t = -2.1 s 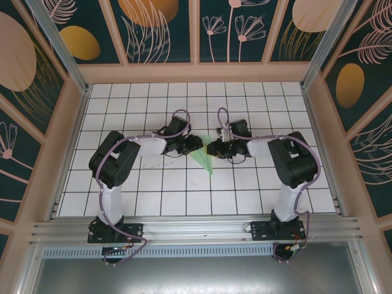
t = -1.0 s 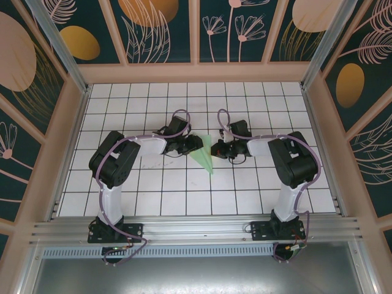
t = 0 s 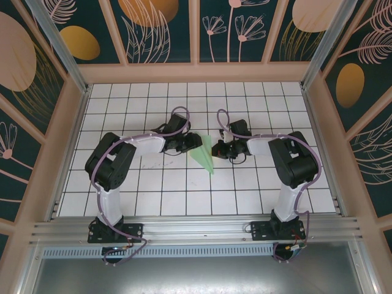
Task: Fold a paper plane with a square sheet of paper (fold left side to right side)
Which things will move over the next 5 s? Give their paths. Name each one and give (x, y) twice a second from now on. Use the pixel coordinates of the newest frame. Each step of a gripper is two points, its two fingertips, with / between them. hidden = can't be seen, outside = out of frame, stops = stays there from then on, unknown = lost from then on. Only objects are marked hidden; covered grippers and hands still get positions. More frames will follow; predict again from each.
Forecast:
robot's left gripper: (194, 146)/(200, 144) (207, 141)/(210, 139) (204, 146)/(208, 144) (202, 148)/(206, 146) stops
robot's right gripper: (212, 154)/(212, 154) (212, 154)/(212, 154) (212, 154)/(212, 154) (212, 154)/(212, 154) (213, 145)/(215, 146) (203, 158)/(204, 159) (205, 165)/(205, 165) (206, 166)/(207, 166) (207, 167)/(208, 168) (208, 170)/(208, 170) (209, 172)/(210, 172)

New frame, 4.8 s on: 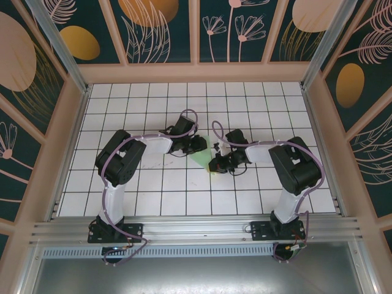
robot's left gripper: (201, 148)/(205, 147) (201, 149)/(205, 147) (201, 148)/(205, 147) (201, 148)/(205, 147) (198, 146)/(203, 145) (205, 150)/(207, 149) (206, 157)/(208, 156) (205, 158)/(206, 157) (197, 150)/(199, 150) (191, 143)/(192, 142) (181, 135)/(183, 134)

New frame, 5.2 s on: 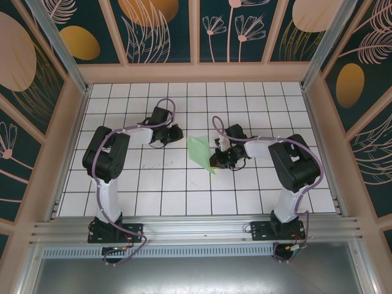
folded green paper: (200, 152) (200, 152) (200, 152) (200, 152) (201, 153) (202, 153) (203, 153) (205, 148) (208, 133) (211, 117) (214, 107)
robot's left gripper: (180, 136)/(181, 136) (195, 142)/(196, 142) (194, 140)/(196, 140) (185, 133)/(187, 133) (178, 132)/(183, 131) (188, 147)/(195, 144) (193, 147)/(200, 143) (200, 139)/(202, 138) (205, 108)/(205, 108) (208, 91)/(208, 91) (210, 93)/(210, 93)
robot's right gripper: (210, 167)/(211, 167) (210, 167)/(211, 167) (210, 167)/(211, 167) (210, 167)/(211, 167) (209, 163)/(214, 164) (210, 150)/(218, 151) (209, 151)/(216, 152) (218, 144)/(228, 146) (231, 136)/(237, 141) (221, 122)/(223, 121) (219, 112)/(219, 111)

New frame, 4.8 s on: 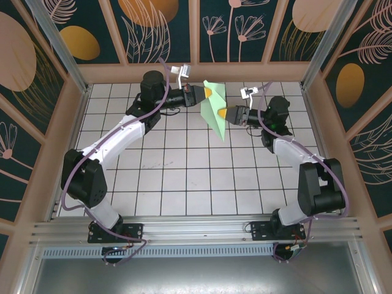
folded green paper: (214, 107) (215, 106) (216, 107) (218, 128) (218, 151) (218, 152) (218, 152) (218, 152) (218, 152) (214, 152) (209, 153)
robot's left gripper: (210, 92)/(210, 92) (209, 93)/(210, 93) (186, 92)/(194, 90) (156, 115)/(167, 112) (145, 117)/(156, 114) (145, 119)/(158, 116) (143, 122)/(159, 118) (174, 133)/(186, 129) (198, 141)/(207, 137) (205, 138)/(207, 137) (198, 137)/(198, 137)
robot's right gripper: (219, 112)/(219, 111) (219, 112)/(219, 111) (226, 108)/(226, 108) (222, 135)/(223, 134) (221, 150)/(222, 150) (210, 162)/(220, 153) (202, 151)/(219, 145) (224, 140)/(239, 140) (233, 139)/(245, 142) (235, 138)/(249, 142) (226, 137)/(237, 138)

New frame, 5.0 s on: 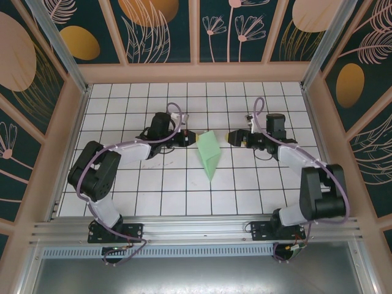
folded green paper: (209, 153) (208, 162) (208, 163) (211, 161) (212, 157) (212, 156) (212, 157) (211, 158) (213, 158) (217, 157) (221, 154)
robot's left gripper: (198, 138)/(198, 138) (198, 146)/(198, 146) (198, 146)/(198, 146) (188, 138)/(196, 142) (194, 154)/(204, 160) (207, 162)/(219, 170) (205, 164)/(215, 171) (206, 166)/(212, 170) (208, 170)/(210, 171) (213, 164)/(213, 164) (218, 161)/(218, 161)
robot's right gripper: (226, 137)/(236, 138) (218, 148)/(222, 148) (214, 150)/(216, 149) (218, 146)/(218, 146) (220, 143)/(220, 143) (219, 142)/(219, 142) (218, 142)/(219, 143) (218, 143)/(219, 143) (219, 144)/(220, 145) (228, 129)/(238, 133) (232, 146)/(242, 150)

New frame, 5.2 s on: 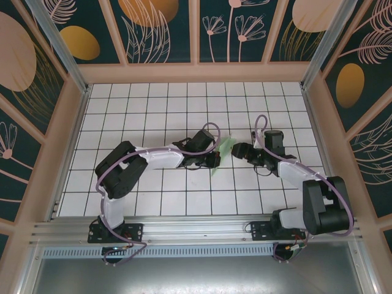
robot's left gripper: (218, 162)/(218, 162) (224, 163)/(224, 163) (228, 161)/(228, 161) (228, 161)/(229, 161) (228, 161)/(230, 161) (225, 161)/(230, 160) (228, 157)/(228, 156) (225, 156)/(225, 156) stops
robot's right gripper: (232, 150)/(242, 154) (232, 149)/(240, 153) (230, 149)/(237, 154) (230, 150)/(236, 155) (230, 149)/(236, 154) (230, 149)/(235, 154) (229, 149)/(235, 154) (231, 138)/(240, 146) (228, 132)/(237, 140) (226, 130)/(234, 139) (223, 129)/(233, 138)

